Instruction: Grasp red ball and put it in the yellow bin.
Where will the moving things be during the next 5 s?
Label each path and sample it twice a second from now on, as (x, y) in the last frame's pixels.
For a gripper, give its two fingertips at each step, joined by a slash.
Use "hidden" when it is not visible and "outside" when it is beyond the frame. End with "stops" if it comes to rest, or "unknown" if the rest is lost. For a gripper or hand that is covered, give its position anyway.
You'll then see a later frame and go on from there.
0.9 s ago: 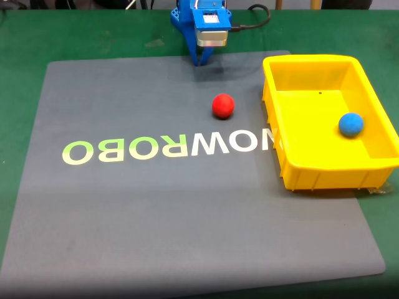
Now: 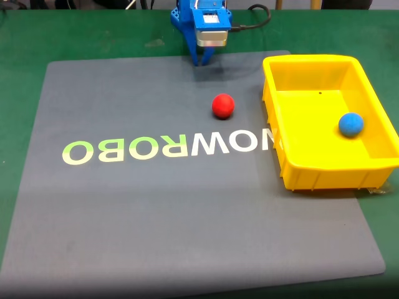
red ball: (223, 105) (223, 105) (222, 106) (218, 107) (215, 108) (225, 102) (289, 72) (331, 57) (322, 87) (305, 124) (318, 120)
blue robot gripper: (196, 65)/(203, 65) (192, 77)/(217, 76) (191, 89)/(225, 86) (196, 99)/(225, 97) (201, 110)/(224, 108) (216, 111)/(236, 107) (278, 84)/(302, 73) (320, 71)/(345, 54) (325, 74)/(355, 54) (294, 61)/(327, 47) (236, 55)/(250, 53)

